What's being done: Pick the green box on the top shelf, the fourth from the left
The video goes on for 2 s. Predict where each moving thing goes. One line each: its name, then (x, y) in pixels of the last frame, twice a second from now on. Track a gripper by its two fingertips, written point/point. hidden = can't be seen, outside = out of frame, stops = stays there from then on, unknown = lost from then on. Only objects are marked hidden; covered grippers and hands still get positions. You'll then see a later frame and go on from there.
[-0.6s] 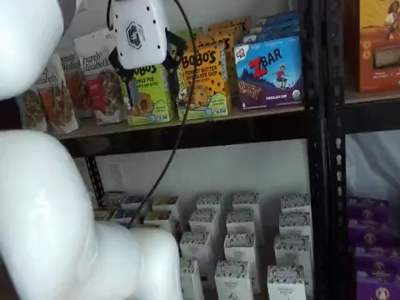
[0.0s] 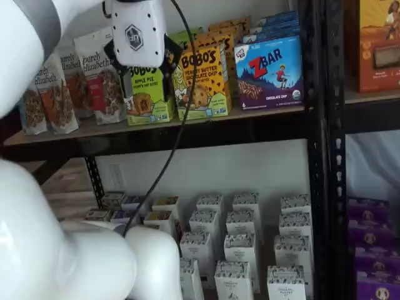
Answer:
white gripper with black fingers: (129, 96)/(169, 96) (130, 91)/(168, 88) (129, 82)/(164, 80) (127, 75)/(160, 72) (126, 71)/(157, 68)

